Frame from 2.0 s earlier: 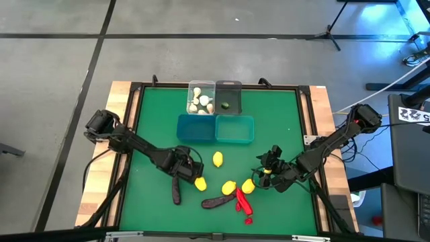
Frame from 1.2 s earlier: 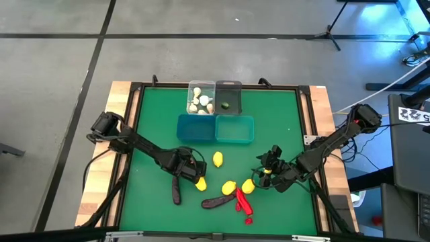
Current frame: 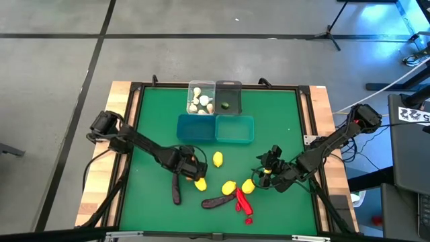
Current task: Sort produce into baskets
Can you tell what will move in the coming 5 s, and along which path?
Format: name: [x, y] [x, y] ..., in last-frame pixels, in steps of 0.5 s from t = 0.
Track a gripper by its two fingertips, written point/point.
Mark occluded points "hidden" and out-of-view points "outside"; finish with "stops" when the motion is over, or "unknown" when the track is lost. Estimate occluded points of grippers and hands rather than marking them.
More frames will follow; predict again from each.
orange carrot: [191, 169] [200, 148] [209, 118] [218, 88] [222, 86] [221, 89] [221, 96] [220, 100] stops
robot's left gripper: [191, 166]/[196, 167] [200, 146]/[204, 148] [216, 105]/[220, 105] [218, 89]/[222, 90] [223, 85]/[228, 86] [222, 89]/[226, 89] [221, 89]/[227, 90] [234, 104]/[237, 109] [219, 152]/[215, 159] [224, 157]/[218, 163] [223, 152]/[217, 159]

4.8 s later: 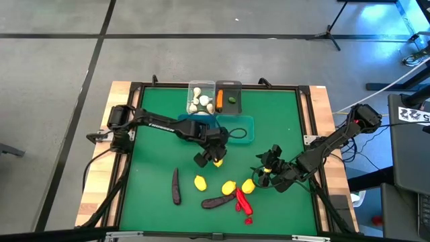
robot's left gripper: [223, 152]/[218, 158] [224, 151]/[216, 160] [225, 143]/[229, 154] [217, 150]/[226, 158] [214, 156]/[224, 161] [215, 155]/[223, 159] [219, 156]/[226, 160] [229, 138]/[236, 143] [220, 124]/[227, 128] stops

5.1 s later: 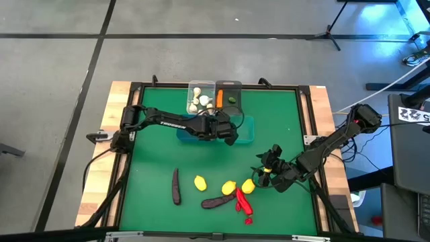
yellow lemon: [200, 183] [200, 183] hidden hidden [201, 184] [200, 185] [199, 182] [202, 178] [216, 155] [226, 132] [228, 126]
robot's left gripper: [220, 122]/[228, 128] [222, 139]/[227, 151] [208, 176]/[205, 189] [203, 179]/[197, 191] [209, 180]/[201, 191] [208, 182]/[201, 192] [203, 177]/[197, 187] [203, 177]/[198, 185] [222, 153]/[222, 162] [229, 128]/[234, 134] [230, 123]/[235, 127]

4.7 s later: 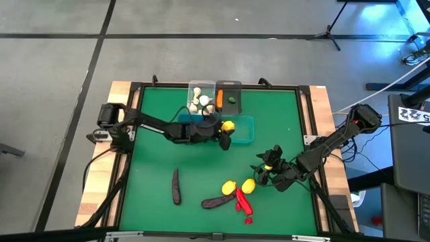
yellow lemon: [228, 126] [229, 125] [230, 124] [232, 128] [241, 134] stops
yellow lemon: [228, 188] [228, 188] [228, 188] [228, 188] [228, 188] [228, 188] [228, 188] [228, 187] [227, 186] [224, 183] [227, 168]
robot's left gripper: [229, 125]/[235, 131] [231, 121]/[237, 125] [231, 123]/[237, 127] [230, 122]/[237, 127] [237, 130]/[243, 140] [236, 163]/[239, 176] [233, 173]/[238, 184] [230, 179]/[236, 191] [229, 179]/[235, 190] [223, 177]/[228, 186] [228, 166]/[232, 174]

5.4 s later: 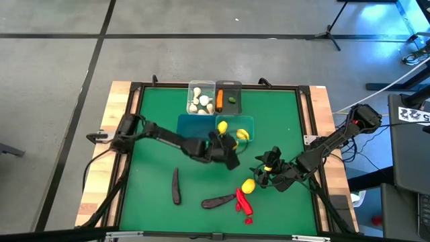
yellow lemon: [231, 145] [236, 127] [237, 125] [236, 126] hidden [231, 134] stops
yellow lemon: [249, 186] [249, 186] [249, 186] [249, 186] [249, 186] [248, 186] [246, 182] [240, 172] [239, 166] stops
robot's left gripper: [232, 140]/[237, 148] [236, 121]/[242, 127] [236, 122]/[242, 128] [236, 121]/[242, 130] [240, 139]/[244, 150] [241, 157]/[243, 170] [239, 158]/[241, 170] [236, 157]/[239, 170] [235, 154]/[238, 166] [238, 160]/[238, 173] [240, 157]/[239, 170]
robot's right gripper: [250, 168]/[255, 159] [250, 168]/[255, 158] [250, 168]/[255, 158] [250, 168]/[255, 158] [251, 170]/[256, 160] [255, 186]/[258, 175] [249, 192]/[253, 181] [240, 177]/[244, 166] [238, 172]/[242, 162] stops

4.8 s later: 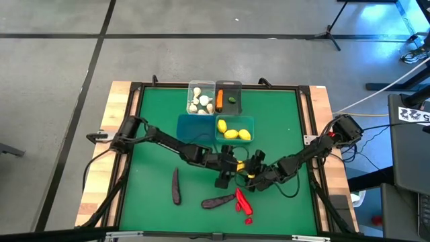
yellow lemon: [239, 166] [238, 167] [238, 167] [236, 163] [237, 152] [239, 132] [236, 120] [234, 124] stops
robot's left gripper: [238, 163]/[237, 175] [239, 162]/[237, 174] [238, 163]/[237, 174] [237, 160]/[236, 169] [235, 148]/[236, 157] [238, 128]/[241, 137] [235, 118]/[239, 126] [234, 117]/[239, 128] [231, 132]/[233, 143] [202, 155]/[205, 168] [178, 171]/[187, 181]

